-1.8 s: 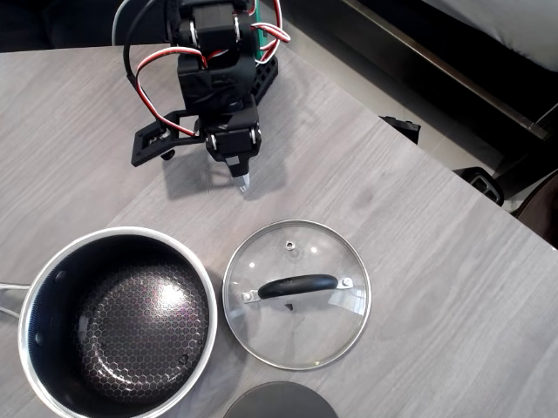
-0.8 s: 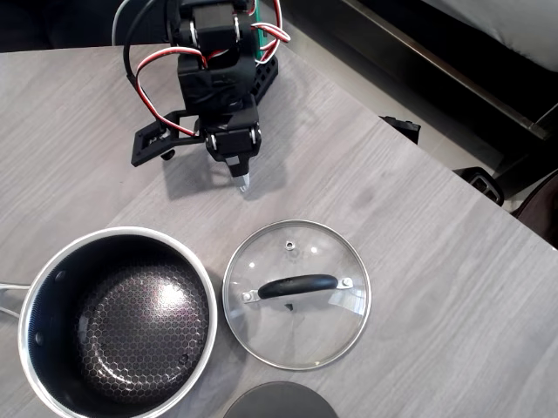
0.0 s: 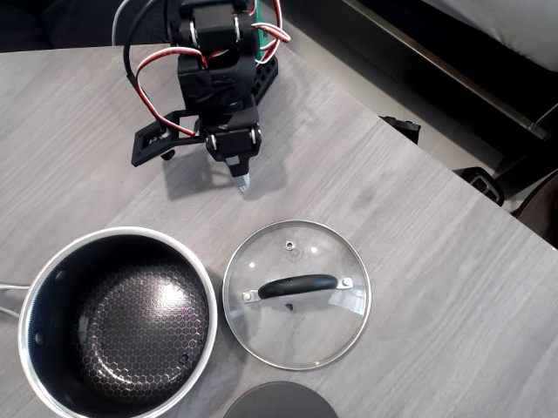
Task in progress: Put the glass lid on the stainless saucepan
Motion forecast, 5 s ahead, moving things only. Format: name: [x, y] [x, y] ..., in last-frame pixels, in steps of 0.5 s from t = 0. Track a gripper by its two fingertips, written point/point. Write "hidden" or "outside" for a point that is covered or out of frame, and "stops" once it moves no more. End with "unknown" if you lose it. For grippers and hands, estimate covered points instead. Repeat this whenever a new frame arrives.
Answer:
glass lid with black handle: [297, 294] [297, 294] [297, 294] [297, 294] [297, 294] [297, 294] [309, 296] [292, 317] [193, 336] [118, 327] [111, 329]
gripper: [241, 184]/[241, 184] [254, 181]/[254, 181] [265, 190]/[265, 190] [309, 261]/[309, 261] [314, 272]/[319, 291] [302, 270]/[310, 305] [297, 275]/[298, 279] [332, 275]/[334, 278] [171, 299]/[170, 303] [98, 302]/[96, 307] [98, 319]/[96, 323]

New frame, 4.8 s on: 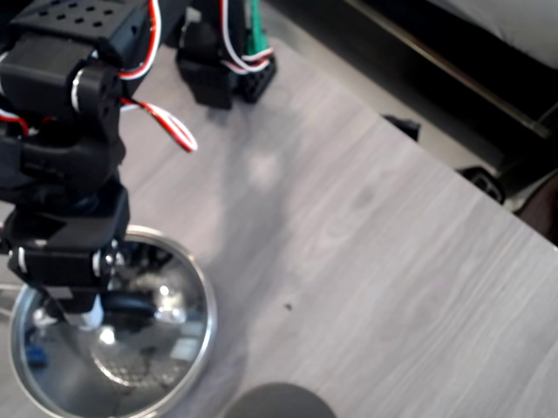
glass lid with black handle: [111, 327] [111, 332] [109, 335] [112, 338] [135, 333] [129, 328] [123, 323] [119, 321] stops
gripper: [100, 314]/[98, 319] [100, 321]/[98, 325] [98, 326]/[96, 330] [106, 335]/[104, 341] [120, 323]/[119, 328] [107, 316]/[106, 321] [94, 321]/[92, 326] [95, 326]/[94, 331] [95, 324]/[88, 345] [73, 272]/[63, 290] [225, 190]/[225, 191]

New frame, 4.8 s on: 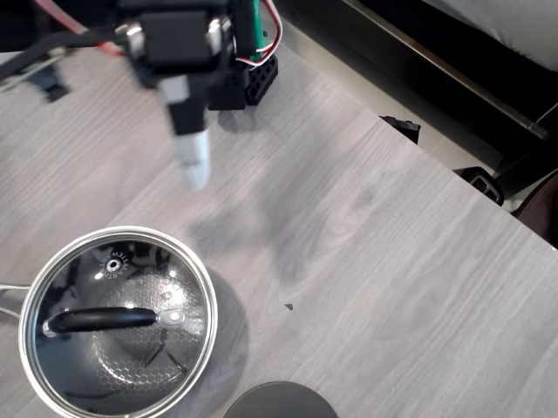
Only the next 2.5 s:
gripper: [203, 188]/[203, 189] [234, 188]/[234, 188] [239, 185]/[239, 185] stops

